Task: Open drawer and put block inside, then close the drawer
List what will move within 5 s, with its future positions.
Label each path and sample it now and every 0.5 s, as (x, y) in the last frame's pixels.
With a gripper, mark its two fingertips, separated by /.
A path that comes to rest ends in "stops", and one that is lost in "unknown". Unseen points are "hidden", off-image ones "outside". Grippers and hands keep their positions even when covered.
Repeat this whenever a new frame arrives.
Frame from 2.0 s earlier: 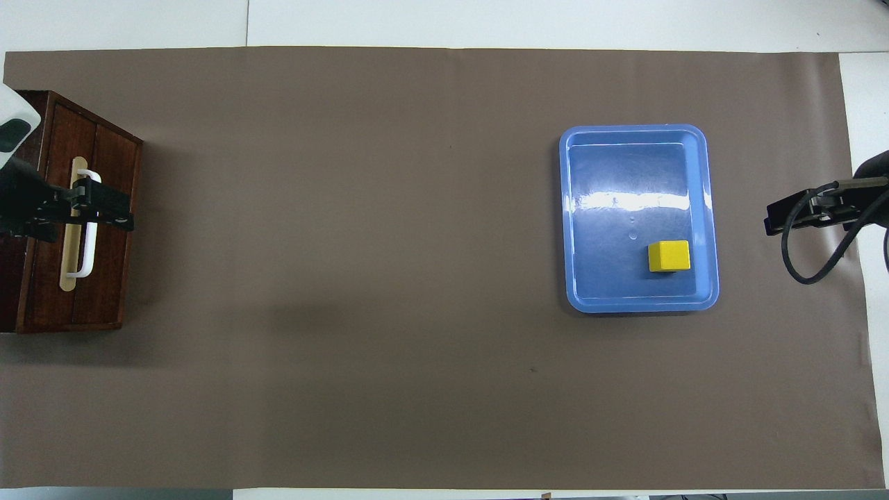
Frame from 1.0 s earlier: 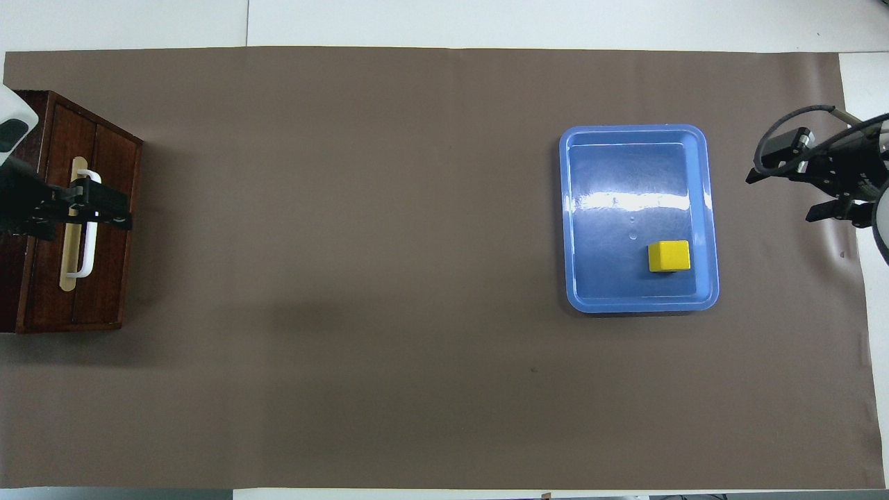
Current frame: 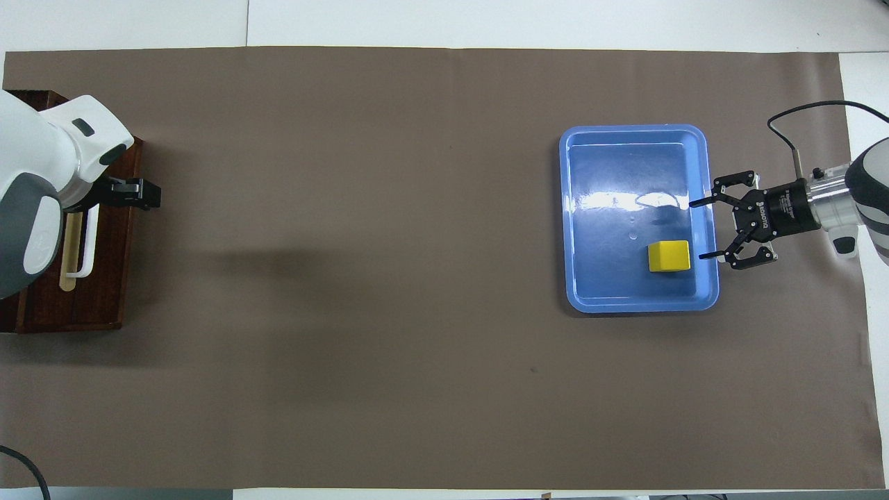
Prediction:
yellow block: (670, 256) (670, 256) (670, 256) (670, 256) (670, 256) (669, 250) (667, 238) (606, 175) (456, 163) (355, 182) (342, 177)
wooden drawer with white handle: (39, 218) (39, 218) (39, 218) (47, 218) (66, 218) (83, 218) (96, 218) stops
robot's left gripper: (143, 200)/(73, 197) (148, 201)/(82, 194) (147, 200)/(82, 192) (159, 197)/(98, 190) (195, 191)/(135, 188) (229, 191)/(171, 191) (234, 192)/(175, 193) (231, 192)/(171, 193) (231, 170)/(167, 182) (232, 146)/(196, 201) (267, 149)/(258, 213)
robot's right gripper: (699, 255)/(689, 207) (687, 269)/(677, 222) (685, 278)/(675, 231) (682, 278)/(675, 231) (679, 280)/(673, 235) (674, 274)/(670, 242) (671, 253)/(667, 225) (615, 191)/(611, 159) (450, 186)/(448, 152) (356, 207)/(355, 171) (352, 198)/(351, 163)

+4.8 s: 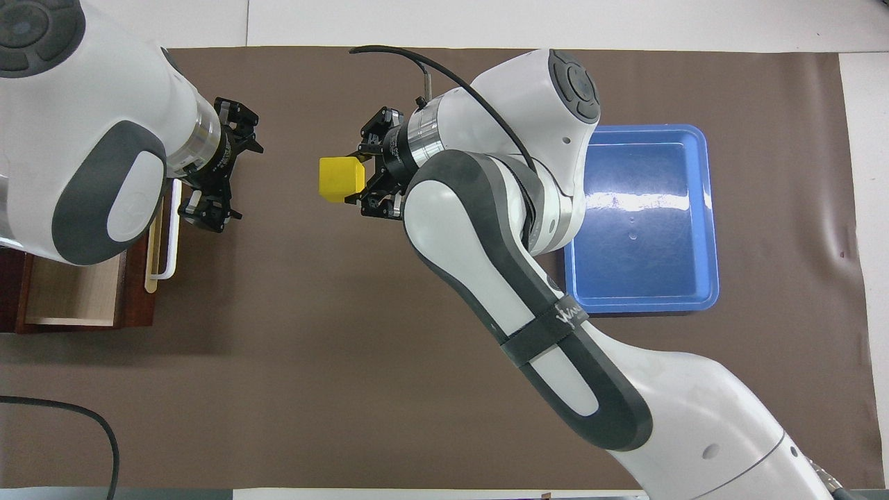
yellow block: (342, 178) (342, 176) (340, 173) (339, 174) (338, 175) (332, 181) (246, 170) (94, 160) (67, 166) (68, 175) (93, 190)
robot's left gripper: (252, 149)/(232, 210) (282, 149)/(278, 214) (301, 147)/(306, 211) (320, 146)/(326, 208) (328, 159)/(330, 195) (326, 163)/(328, 200) (239, 151)/(239, 189) (87, 140)/(79, 179) (43, 146)/(35, 182) (73, 163)/(65, 197) (92, 173)/(86, 206)
robot's right gripper: (350, 198)/(350, 163) (350, 197)/(350, 162) (349, 193)/(348, 158) (346, 194)/(345, 158) (343, 197)/(342, 161) (345, 199)/(344, 154) (438, 170)/(434, 106) (614, 207)/(580, 153) (762, 217)/(696, 192) (803, 216)/(730, 209) (811, 211)/(737, 212)

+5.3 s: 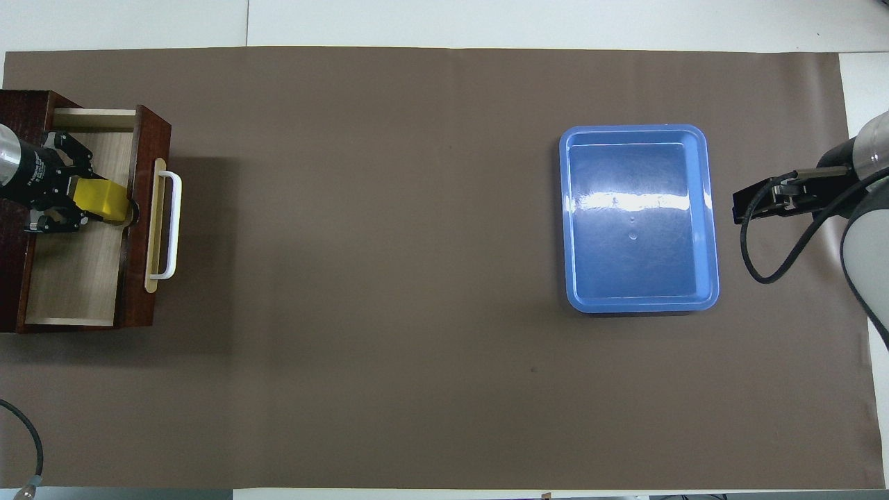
wooden drawer with white handle: (96, 218) (96, 218) (96, 218) (96, 218) (96, 218) (95, 218) (74, 218) (46, 218) stops
robot's left gripper: (99, 181)/(94, 214) (105, 185)/(101, 217) (103, 183)/(99, 220) (69, 152)/(59, 214) (152, 159)/(141, 219) (162, 180)/(153, 236) (114, 172)/(108, 230) (69, 174)/(60, 232) (57, 176)/(49, 235) (52, 168)/(32, 227) (66, 184)/(6, 227)

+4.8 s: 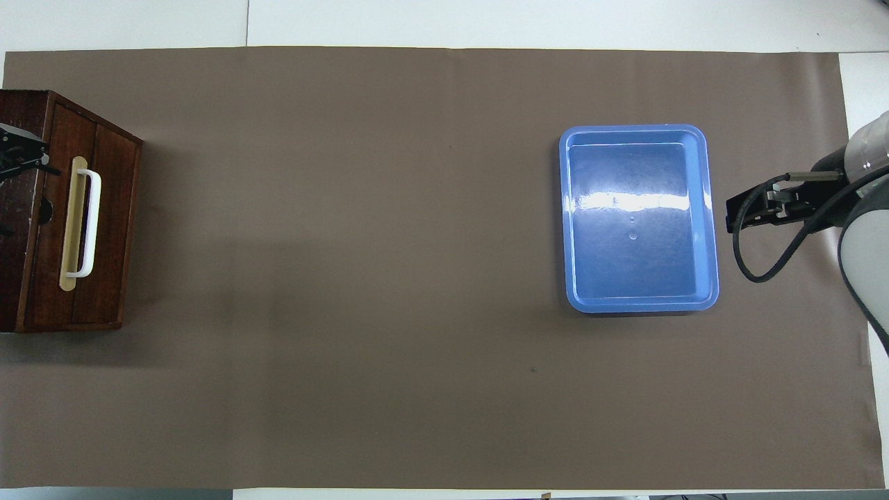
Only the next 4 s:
robot's left gripper: (48, 170)/(4, 225) (88, 215)/(17, 242) (85, 230)/(8, 247) (103, 234)/(27, 243) (104, 232)/(29, 235) stops

